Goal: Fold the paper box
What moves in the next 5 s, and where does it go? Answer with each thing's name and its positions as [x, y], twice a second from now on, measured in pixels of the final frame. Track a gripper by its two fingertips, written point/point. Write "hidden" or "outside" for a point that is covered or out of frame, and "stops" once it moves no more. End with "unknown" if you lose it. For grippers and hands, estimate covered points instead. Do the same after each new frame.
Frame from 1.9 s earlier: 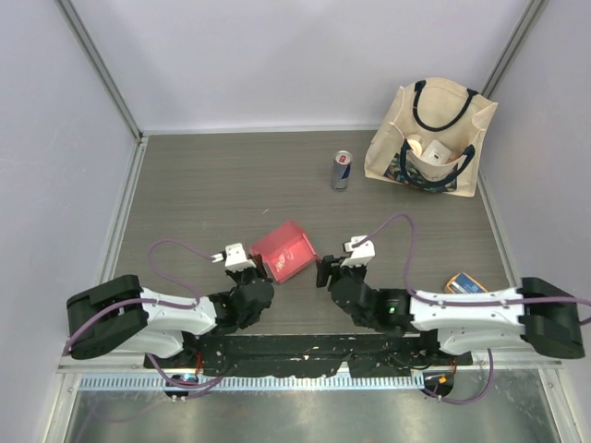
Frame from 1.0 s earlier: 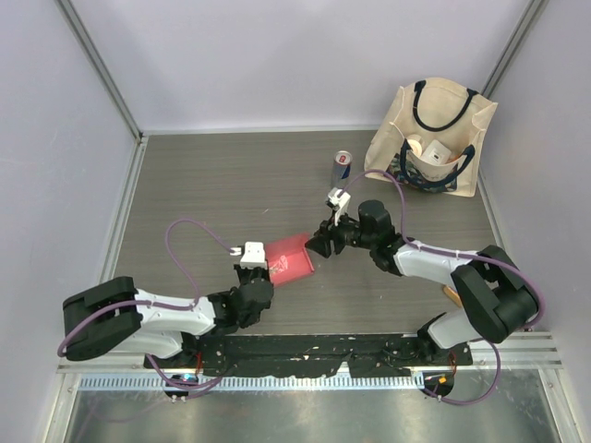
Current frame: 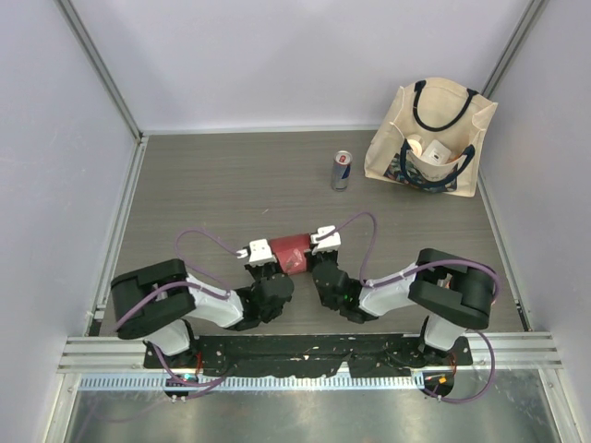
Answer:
pink paper box: [291, 254] [299, 262] [301, 264] [300, 263] [299, 264] stops
robot's left gripper: [269, 246]/[269, 246] [277, 251]/[278, 251] [277, 258]/[277, 258] [278, 260]/[278, 260] [278, 261]/[278, 261] [277, 261]/[277, 261] [277, 261]/[277, 261] [278, 262]/[278, 262] [272, 264]/[283, 264] [274, 287]/[302, 296] [244, 248]/[259, 249]
robot's right gripper: [313, 237]/[313, 237] [322, 252]/[323, 252] [322, 275]/[350, 267] [343, 265]/[375, 254] [303, 271]/[336, 255] [322, 198]/[350, 202] [319, 250]/[333, 263] [315, 254]/[322, 267] [311, 252]/[312, 255] [312, 255]/[313, 257] [314, 259]/[315, 261]

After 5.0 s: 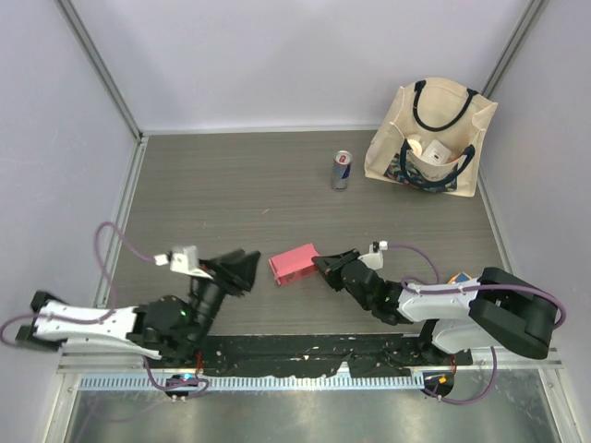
robot's left gripper: [247, 251]/[262, 253] [278, 259]/[299, 263] [287, 274]/[307, 278] [287, 276]/[308, 279] [283, 270]/[306, 273] [269, 275]/[289, 273] [272, 281]/[290, 276] [270, 275]/[288, 269] [286, 270]/[292, 267] [273, 269]/[275, 262] [270, 285]/[271, 277]
robot's right gripper: [314, 259]/[315, 261] [319, 267]/[321, 270] [321, 269]/[328, 276] [333, 246]/[350, 248] [315, 262]/[322, 261] [319, 266]/[322, 266] [321, 265]/[323, 265] [325, 262]/[326, 262] [325, 261]/[328, 261] [301, 261]/[322, 245] [293, 299]/[305, 272]

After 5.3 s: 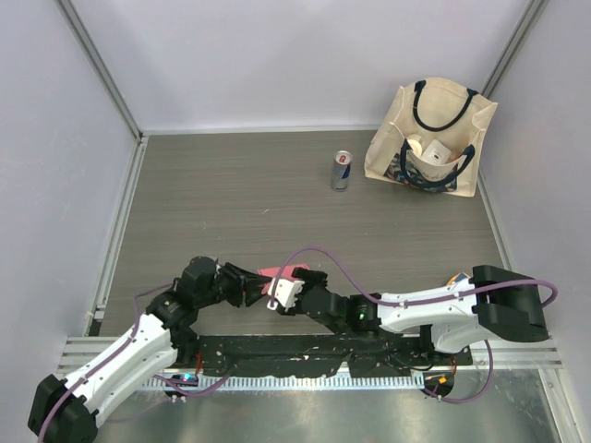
pink paper box: [285, 279] [290, 281] [301, 283] [305, 285] [301, 285] [301, 285] [301, 285] [302, 284] [302, 281] [301, 278] [300, 276]
robot's left gripper: [270, 287]/[271, 279] [264, 283]/[269, 262] [238, 259]/[253, 252] [266, 253]/[281, 257] [275, 262]/[281, 266] [277, 261]/[283, 265] [281, 262]/[284, 264] [283, 262]/[283, 263] [283, 262]/[283, 262] [281, 263]/[281, 263] [274, 266]/[281, 268]
robot's right gripper: [290, 289]/[298, 268] [295, 286]/[300, 276] [311, 286]/[316, 277] [308, 288]/[313, 281] [305, 289]/[309, 281] [305, 289]/[309, 281] [305, 289]/[309, 281] [305, 288]/[310, 280] [306, 285]/[311, 277] [305, 282]/[310, 273] [302, 279]/[306, 270]

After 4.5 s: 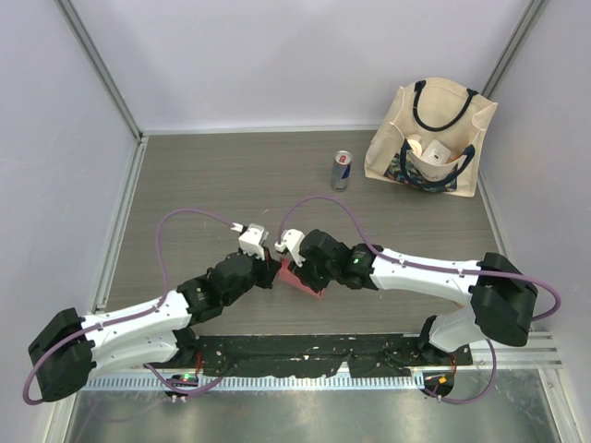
robot's right gripper: [304, 281]/[309, 273] [302, 279]/[306, 271] [302, 279]/[306, 271] [301, 280]/[305, 272] [301, 280]/[305, 272] [300, 279]/[305, 270] [309, 273]/[329, 259] [321, 274]/[327, 271] [323, 279]/[324, 279] [326, 275]/[326, 275] [326, 270]/[326, 270]

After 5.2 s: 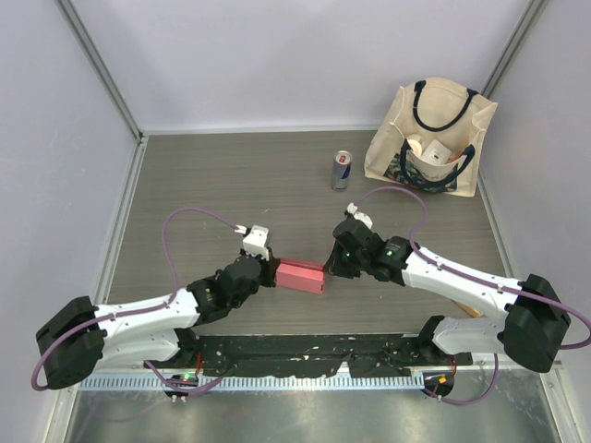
pink paper box: [300, 276] [298, 276] [297, 277] [298, 279] [299, 280] [300, 281] [300, 284] [300, 288] [301, 290] [304, 288] [308, 285]
robot's left gripper: [279, 260]/[280, 260] [278, 261]/[278, 261] [276, 263]/[277, 263] [276, 266]/[277, 266] [277, 266]/[277, 267] [278, 268]/[279, 268] [280, 270]/[280, 270] [280, 271]/[280, 271] [281, 271]/[282, 271] [282, 269]/[282, 269] [286, 271]/[287, 271]
robot's right gripper: [325, 270]/[325, 270] [323, 271]/[324, 271] [322, 271]/[322, 271] [323, 275]/[323, 275] [324, 275]/[325, 275] [322, 279]/[327, 277] [307, 286]/[329, 264] [299, 304]/[312, 277] [304, 289]/[310, 276] [302, 288]/[311, 272] [309, 283]/[334, 266]

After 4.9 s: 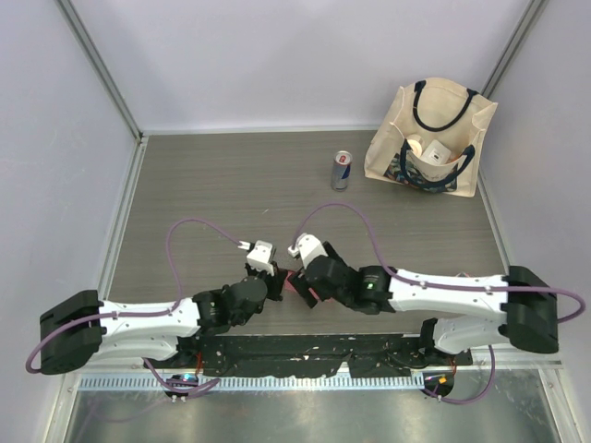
robot's left gripper: [286, 271]/[287, 271] [286, 271]/[287, 271] [287, 271]/[287, 271] [287, 271]/[287, 271] [286, 271]/[287, 271] [288, 272]/[288, 272] [288, 275]/[288, 275] [289, 274]/[289, 274] [288, 275]/[291, 276] [278, 285]/[301, 294] [275, 274]/[288, 273]
robot's right gripper: [303, 288]/[324, 267] [334, 282]/[345, 280] [332, 291]/[338, 290] [331, 288]/[334, 287] [334, 279]/[334, 279] [329, 287]/[349, 284] [317, 277]/[336, 298] [315, 273]/[326, 298] [312, 277]/[317, 290] [312, 279]/[313, 285] [313, 281]/[314, 285]

